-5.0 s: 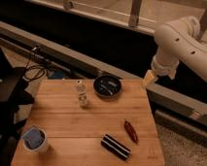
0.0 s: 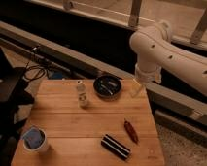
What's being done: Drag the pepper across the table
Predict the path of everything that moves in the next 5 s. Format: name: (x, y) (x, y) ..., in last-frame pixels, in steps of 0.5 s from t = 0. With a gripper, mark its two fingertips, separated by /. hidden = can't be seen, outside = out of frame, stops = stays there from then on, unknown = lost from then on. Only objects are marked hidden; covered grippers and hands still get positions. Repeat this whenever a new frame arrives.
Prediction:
robot's right gripper: (133, 97)/(155, 85) (128, 104)/(151, 95) (128, 108)/(150, 98) (127, 112)/(149, 101) (125, 114)/(147, 103) (125, 118)/(147, 108) (127, 132)/(148, 126) (124, 137)/(144, 131) (118, 140)/(139, 132) (113, 144)/(134, 135) (113, 138)/(133, 130)

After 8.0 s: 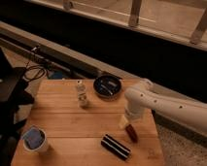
dark red pepper: (131, 132) (131, 132) (131, 132) (131, 132) (131, 132) (131, 132) (131, 132) (130, 134) (131, 135) (131, 137) (132, 139)
robot's right gripper: (122, 129)/(139, 118) (121, 129)/(139, 118) (122, 130)/(140, 120) (122, 134)/(139, 125) (123, 136)/(136, 130) (126, 134)/(133, 130) (128, 132)/(131, 131) (128, 133)/(130, 132) (128, 135)/(129, 134) (127, 138)/(132, 134) (127, 140)/(133, 135)

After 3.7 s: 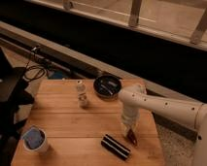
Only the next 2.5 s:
dark red pepper: (130, 134) (131, 136) (132, 138) (132, 139) (133, 141) (133, 143)
robot's right gripper: (128, 134)/(129, 133) (128, 135)/(130, 134) (127, 139)/(132, 134) (127, 140)/(133, 136) (127, 142)/(133, 137) (128, 144)/(134, 138)

